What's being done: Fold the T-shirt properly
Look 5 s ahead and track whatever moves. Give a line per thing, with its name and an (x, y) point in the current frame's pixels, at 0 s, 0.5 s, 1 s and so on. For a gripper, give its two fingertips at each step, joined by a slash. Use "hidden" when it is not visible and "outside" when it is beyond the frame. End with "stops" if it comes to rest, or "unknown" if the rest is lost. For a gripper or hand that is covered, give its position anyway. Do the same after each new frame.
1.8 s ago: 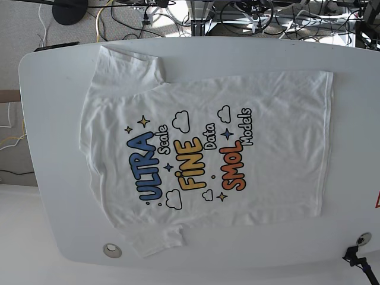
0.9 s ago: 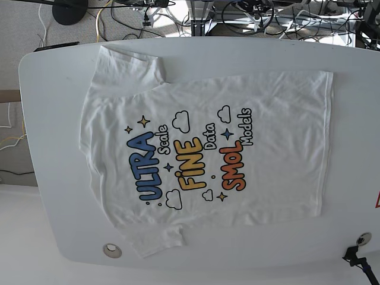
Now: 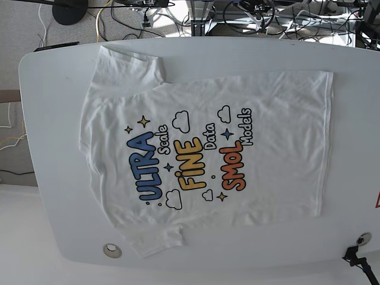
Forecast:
robot's left gripper: (256, 14)/(256, 14) (256, 13)/(256, 13) (257, 13)/(257, 13) (257, 11)/(256, 11) (257, 8)/(257, 8) outside outside outside (311, 19)/(297, 16) (324, 75)/(310, 75) (344, 94)/(332, 94)
robot's right gripper: (152, 6)/(152, 6) (152, 5)/(151, 5) (150, 4)/(150, 4) (150, 4)/(150, 4) (150, 4)/(150, 4) outside outside outside (133, 4)/(110, 5) (116, 58)/(94, 56) (100, 77)/(85, 69)

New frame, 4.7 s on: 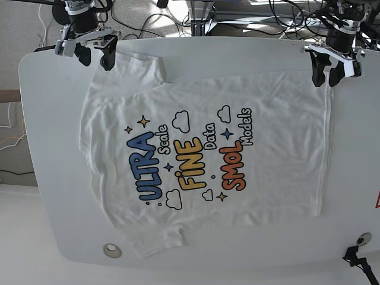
white printed T-shirt: (203, 150) (203, 150) (203, 150) (203, 150) (203, 150) (203, 149) (205, 145) (206, 148) (207, 156) (207, 162) (206, 166)
robot's left gripper: (333, 88)/(320, 89) (344, 92)/(332, 92) (346, 89)/(333, 89) (346, 89)/(333, 89) (347, 82)/(327, 82) (331, 84)/(319, 83) (324, 83)/(323, 83) (331, 76)/(330, 76) (334, 128)/(334, 128) (330, 153)/(329, 153) (326, 155)/(325, 155)
robot's right gripper: (110, 72)/(91, 68) (102, 73)/(91, 63) (114, 65)/(103, 55) (108, 66)/(108, 66) (112, 66)/(111, 65) (112, 66)/(111, 65) (112, 66)/(111, 66) (117, 66)/(116, 66) (110, 129)/(110, 129) (107, 167)/(107, 167) (110, 173)/(110, 173)

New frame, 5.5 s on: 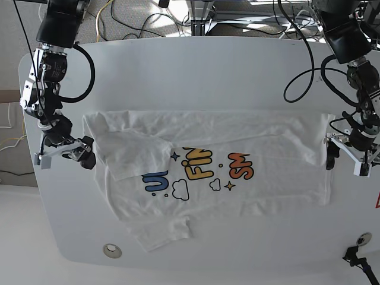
white printed T-shirt: (205, 167) (205, 167) (204, 167) (202, 167) (202, 167) (201, 140) (202, 117) (204, 110) (204, 107) stops
robot's left gripper: (355, 170)/(329, 166) (347, 135)/(321, 127) (347, 132)/(321, 124) (344, 126)/(319, 121) (330, 130)/(323, 129) (325, 98)/(324, 98) (333, 65)/(332, 64) (341, 64)/(320, 54) (368, 138)/(345, 131) (344, 159)/(324, 156) (337, 152)/(317, 150)
robot's right gripper: (93, 167)/(77, 158) (98, 132)/(76, 132) (96, 127)/(86, 127) (93, 127)/(91, 127) (95, 127)/(93, 127) (97, 94)/(96, 94) (90, 61)/(88, 61) (94, 64)/(77, 65) (92, 114)/(71, 115) (106, 144)/(86, 143) (104, 144)/(84, 143)

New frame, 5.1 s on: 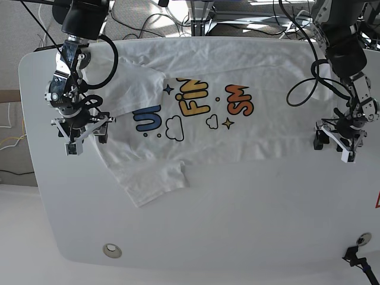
white printed T-shirt: (204, 107) (204, 107) (204, 107) (204, 107) (204, 106) (206, 108) (210, 98) (211, 88) (212, 82) stops
robot's left gripper: (337, 153)/(317, 151) (326, 152)/(322, 152) (323, 152)/(323, 152) (324, 149)/(324, 149) (324, 149)/(324, 149) (327, 164)/(326, 164) (330, 152)/(329, 152) (334, 132)/(334, 131) (334, 123)/(333, 123) (349, 124)/(335, 116) (369, 146)/(354, 138)
robot's right gripper: (104, 145)/(84, 144) (104, 156)/(85, 154) (115, 197)/(98, 192) (132, 193)/(117, 186) (134, 188)/(133, 187) (126, 188)/(125, 187) (112, 160)/(111, 160) (111, 133)/(110, 133) (112, 117)/(111, 117) (119, 107)/(105, 109) (96, 119)/(81, 121)

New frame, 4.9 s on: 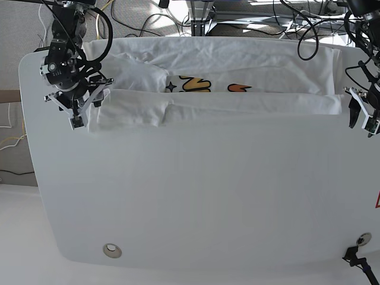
white printed T-shirt: (213, 80) (213, 80) (213, 80) (213, 80) (213, 80) (213, 80) (213, 80) (213, 80) (213, 80) (213, 80) (210, 88)
robot's left gripper: (369, 138)/(354, 131) (334, 139)/(319, 133) (345, 123)/(329, 116) (356, 131)/(341, 126) (349, 117)/(334, 113) (343, 115)/(343, 115) (358, 124)/(340, 119) (338, 111)/(322, 107) (347, 129)/(331, 124) (365, 113)/(348, 108) (330, 96)/(314, 90)
robot's right gripper: (100, 110)/(85, 113) (117, 139)/(102, 140) (119, 121)/(105, 122) (120, 122)/(106, 122) (120, 122)/(106, 122) (120, 122)/(106, 123) (123, 122)/(109, 122) (123, 121)/(109, 122) (123, 122)/(109, 122) (129, 108)/(114, 109) (135, 97)/(121, 97)

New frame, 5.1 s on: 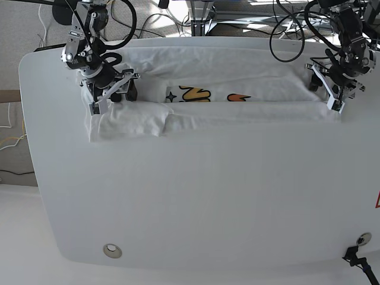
white printed T-shirt: (210, 90) (206, 101) (203, 103) (202, 104) (202, 103) (202, 104) (203, 104) (204, 104) stops
robot's left gripper: (329, 98)/(313, 92) (338, 114)/(322, 109) (354, 114)/(332, 112) (334, 114)/(310, 111) (321, 110)/(318, 110) (287, 124)/(284, 122) (295, 135)/(287, 130) (338, 127)/(310, 117) (345, 113)/(318, 107) (327, 115)/(308, 110) (321, 115)/(319, 114)
robot's right gripper: (133, 102)/(120, 101) (129, 112)/(116, 112) (127, 115)/(114, 115) (127, 115)/(114, 114) (127, 115)/(114, 114) (128, 114)/(115, 114) (128, 115)/(116, 114) (132, 115)/(119, 115) stops

